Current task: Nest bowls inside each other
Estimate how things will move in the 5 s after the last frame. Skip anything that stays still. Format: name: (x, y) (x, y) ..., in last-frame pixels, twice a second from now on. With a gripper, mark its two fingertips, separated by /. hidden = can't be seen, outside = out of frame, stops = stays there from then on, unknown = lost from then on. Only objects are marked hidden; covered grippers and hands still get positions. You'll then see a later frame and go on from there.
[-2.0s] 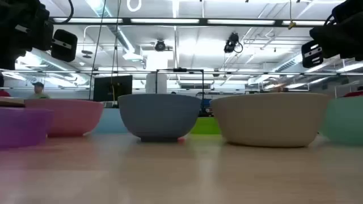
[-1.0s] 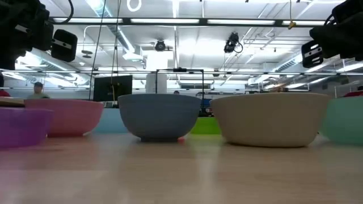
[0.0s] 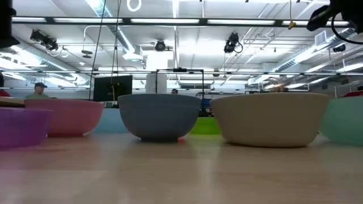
robot's left gripper: outside outside outside outside (105, 45)/(106, 42) (112, 64)/(111, 64) (113, 83)/(112, 84) (119, 98)/(118, 98) (126, 92)/(126, 92) (120, 106)/(123, 107) (116, 120)/(119, 123)
robot's right gripper: outside outside outside outside (271, 47)/(271, 47) (297, 44)/(297, 44) (318, 35)/(319, 37) stops

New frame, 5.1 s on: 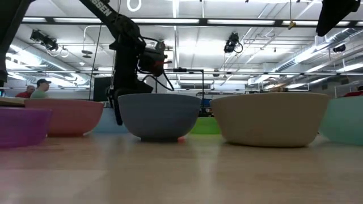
light blue bowl: (112, 120) (153, 75) (206, 43) (277, 30) (320, 45) (321, 65) (332, 90) (357, 108) stops
beige bowl: (270, 119) (270, 119) (270, 119) (270, 119) (270, 119) (267, 119) (259, 119) stops
mint green bowl: (361, 120) (361, 120) (361, 120) (361, 120) (361, 120) (358, 118) (352, 112) (356, 120) stops
robot's left gripper: (117, 123)/(119, 126) (137, 106)/(137, 106) (221, 2)/(221, 1) outside (344, 21)/(344, 20) (344, 26)/(347, 23) (346, 24)/(353, 16) (340, 25)/(347, 17) (260, 16)/(263, 12) outside outside
robot's right gripper: (318, 33)/(319, 36) (295, 30)/(297, 31) outside outside outside outside outside outside outside outside (260, 42)/(262, 47)

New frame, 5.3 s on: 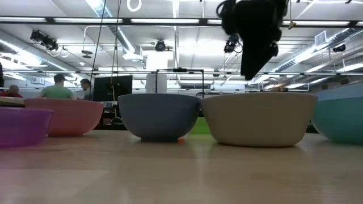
beige bowl: (259, 119) (259, 119) (257, 119) (274, 109) (305, 92) (335, 76) (353, 82) (353, 104) stops
gray bowl: (159, 116) (159, 116) (159, 116) (152, 116) (141, 116) (131, 117) (126, 117) stops
robot's left gripper: outside (124, 3)/(124, 2) (125, 3)/(126, 1) (125, 3)/(125, 1) (124, 3)/(125, 1) (122, 18)/(123, 17) (120, 34)/(120, 34) (120, 34)/(120, 34) (90, 49)/(84, 47) (97, 82)/(91, 81) (107, 86)/(99, 86)
robot's right gripper: (244, 78)/(247, 82) (237, 102)/(240, 104) (234, 121)/(236, 120) (231, 115)/(231, 115) (274, 55)/(274, 55) (337, 43)/(337, 43) outside outside (299, 17)/(301, 25) (295, 14)/(296, 22) (295, 14)/(296, 22)

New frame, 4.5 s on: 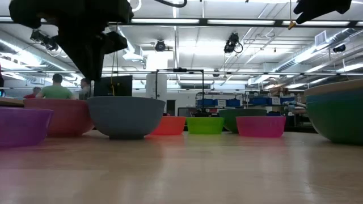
gray bowl: (126, 117) (126, 117) (126, 117) (134, 112) (203, 41) (268, 19) (307, 41) (338, 74) (354, 98) stops
robot's left gripper: (97, 82)/(91, 81) (107, 86)/(99, 86) (103, 104)/(93, 104) (109, 122)/(108, 123) (207, 41)/(207, 41) outside (339, 32)/(339, 32) (354, 38)/(360, 33) (287, 11)/(290, 6) outside outside
robot's right gripper: (295, 14)/(296, 22) (295, 14)/(296, 22) (296, 14)/(297, 23) (296, 14)/(298, 23) outside/(288, 1) outside outside outside outside outside (216, 61)/(221, 67)

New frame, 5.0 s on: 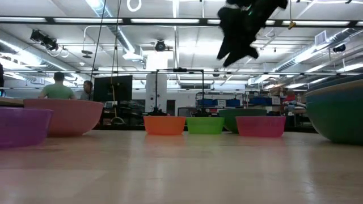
dark green bowl: (243, 120) (243, 120) (243, 120) (243, 120) (243, 120) (244, 120) (248, 113) (273, 66) (321, 50) (350, 58) (356, 63)
robot's right gripper: (216, 61)/(221, 67) (214, 95)/(219, 99) (234, 98)/(239, 98) (233, 101)/(238, 101) (231, 111)/(236, 111) (230, 117)/(234, 117) (231, 115)/(231, 115) (256, 53)/(256, 53) (335, 8)/(335, 8) outside/(362, 28) (348, 8)/(345, 23)

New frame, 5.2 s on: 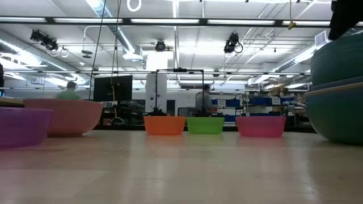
light blue bowl: (354, 111) (354, 111) (355, 111) (358, 110) (361, 110) stops
beige bowl: (353, 107) (353, 107) (354, 107) (358, 107) (361, 106) stops
gray bowl: (354, 101) (354, 101) (355, 101) (358, 101) (361, 101) stops
dark green bowl: (356, 63) (357, 65) (358, 67) (360, 76) (362, 88) stops
mint green bowl: (354, 121) (354, 121) (355, 121) (358, 121) (361, 120) stops
robot's left gripper: outside outside outside (112, 15)/(110, 12) (108, 12)/(107, 9) (62, 42)/(56, 38) (71, 77)/(69, 78) (65, 89)/(66, 89) (60, 90)/(64, 89) (54, 108)/(57, 109) (82, 105)/(82, 105)
robot's right gripper: (335, 29)/(332, 39) (359, 32)/(356, 40) (318, 42)/(318, 47) (322, 33)/(322, 38) (333, 45)/(333, 49) outside/(311, 3) (310, 1)/(310, 5) (310, 1)/(310, 6) (310, 1)/(310, 6) (310, 1)/(310, 6) (307, 2)/(307, 6)

